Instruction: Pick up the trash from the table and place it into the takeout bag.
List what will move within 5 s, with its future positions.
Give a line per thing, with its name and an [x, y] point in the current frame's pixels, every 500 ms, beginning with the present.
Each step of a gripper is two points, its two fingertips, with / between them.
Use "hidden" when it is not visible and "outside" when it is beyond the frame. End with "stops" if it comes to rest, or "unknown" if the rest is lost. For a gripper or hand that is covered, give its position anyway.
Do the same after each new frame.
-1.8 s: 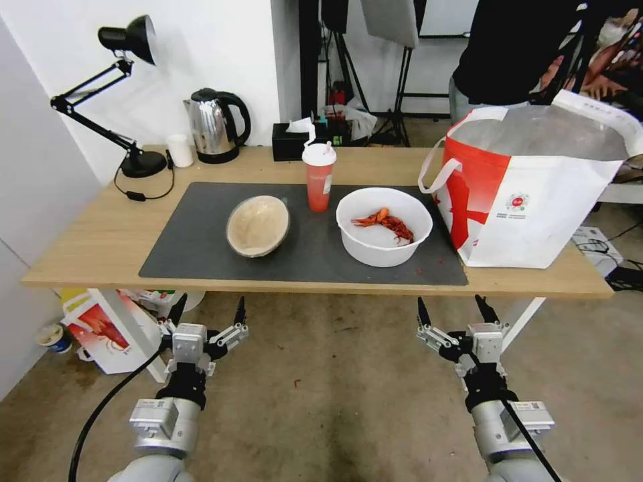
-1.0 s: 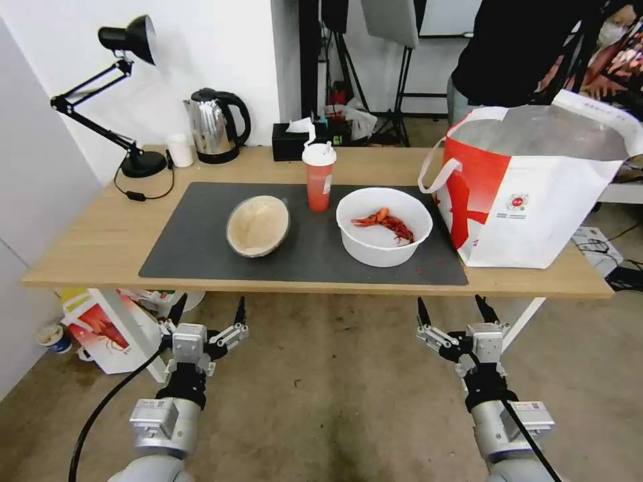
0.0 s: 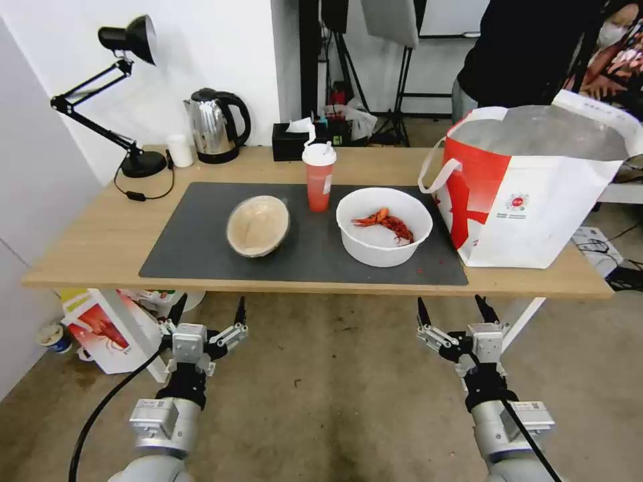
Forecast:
right gripper: [420, 298]/[476, 295] [420, 298]/[476, 295] [420, 298]/[476, 295] [420, 298]/[476, 295] [420, 298]/[476, 295] [415, 290]/[469, 279] [404, 270]/[451, 240] [392, 250]/[433, 200] [385, 241]/[419, 182] [374, 229]/[404, 170] [354, 218]/[382, 163]

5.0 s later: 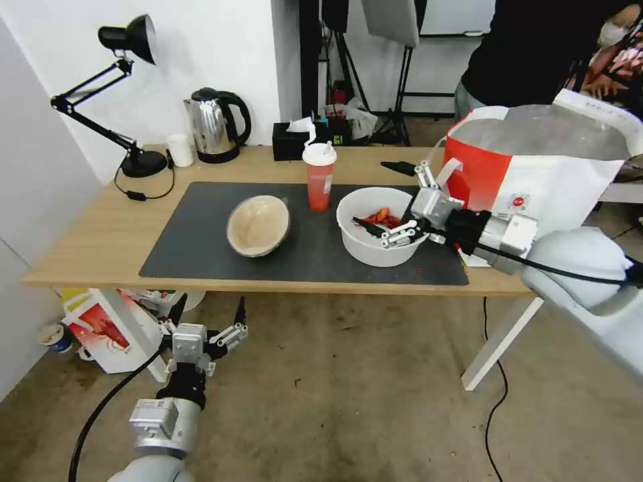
right gripper: [354, 218]/[382, 163] [334, 207]/[357, 157] [326, 195]/[347, 149] [323, 186]/[343, 143] [323, 178]/[345, 142] [326, 177]/[350, 148] [336, 199]/[363, 175] [348, 217]/[378, 192] [356, 220]/[388, 195] [358, 213]/[391, 186] [356, 242]/[384, 211]

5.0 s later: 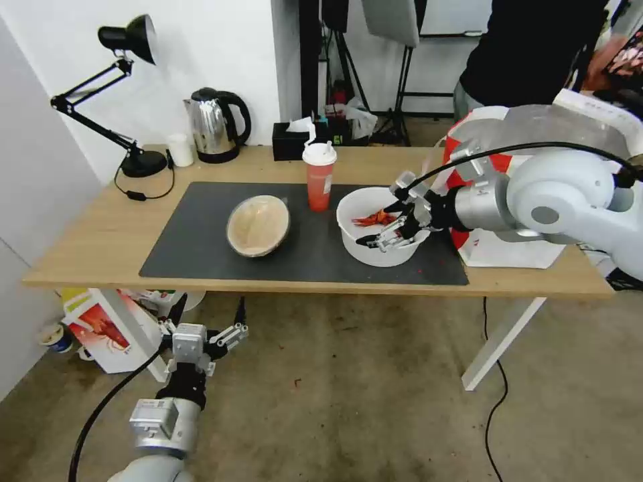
right gripper: [356, 242]/[384, 211] [358, 249]/[385, 218] [359, 255]/[385, 224] [357, 254]/[382, 224] [353, 252]/[379, 223] [355, 253]/[381, 225] [357, 255]/[383, 227] [359, 257]/[385, 229] [361, 256]/[386, 229] [363, 250]/[379, 233] [366, 244]/[373, 236]

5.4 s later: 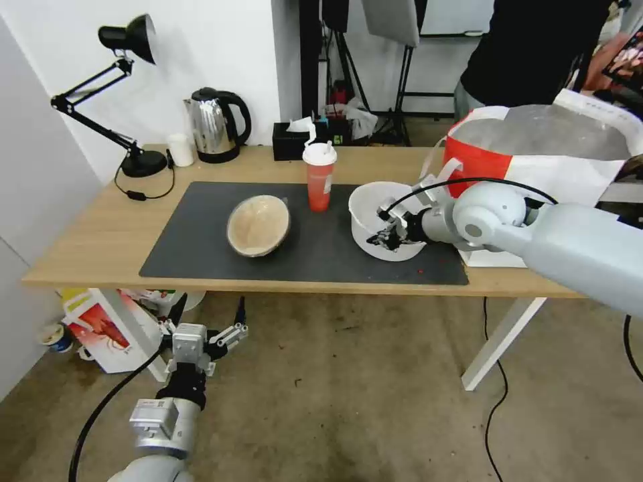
white plastic bowl with crayfish scraps: [392, 221] [388, 216] [385, 207] [383, 184] [376, 171] [367, 142] [382, 110] [426, 78] [480, 65] [501, 95] [522, 126]
right gripper: [367, 241]/[371, 237] [359, 229]/[364, 225] [352, 214]/[357, 210] [349, 192]/[354, 189] [341, 179]/[346, 176] [331, 147]/[336, 144] [347, 111]/[352, 108] [393, 74]/[398, 71] [447, 57]/[452, 54] [469, 86]/[474, 83] [491, 114]/[496, 111]

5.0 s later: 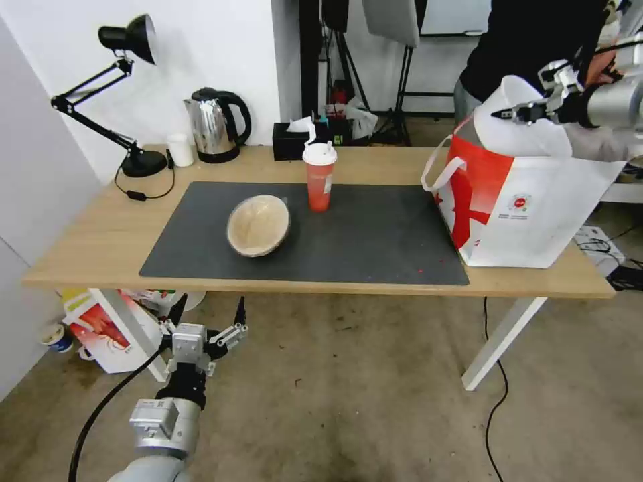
right gripper: [491, 114]/[496, 111] [489, 120]/[503, 110] [483, 117]/[515, 90] [480, 69]/[539, 51] [476, 20]/[563, 12] [497, 86]/[585, 86] [518, 151]/[607, 159] [507, 203]/[588, 212] [481, 237]/[555, 244] [471, 261]/[540, 268] [466, 278]/[534, 286]

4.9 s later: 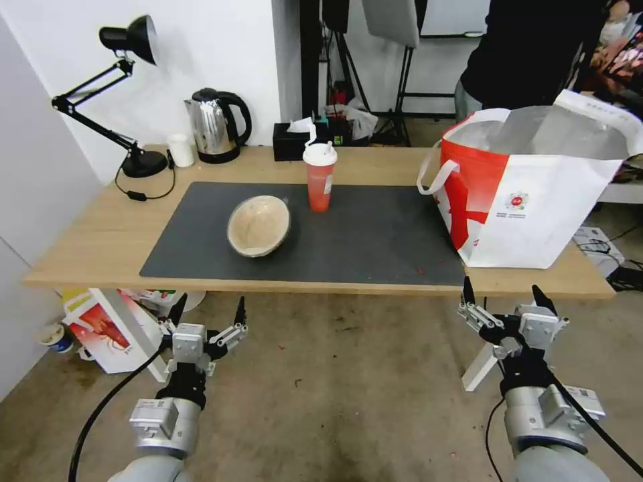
right gripper: [467, 276]/[535, 285] [463, 284]/[530, 290] [459, 293]/[524, 297] [455, 297]/[519, 301] [451, 301]/[514, 305] [447, 304]/[508, 309] [445, 303]/[506, 307] [446, 300]/[507, 304] [455, 284]/[523, 286] [438, 241]/[506, 236] [397, 212]/[455, 198]

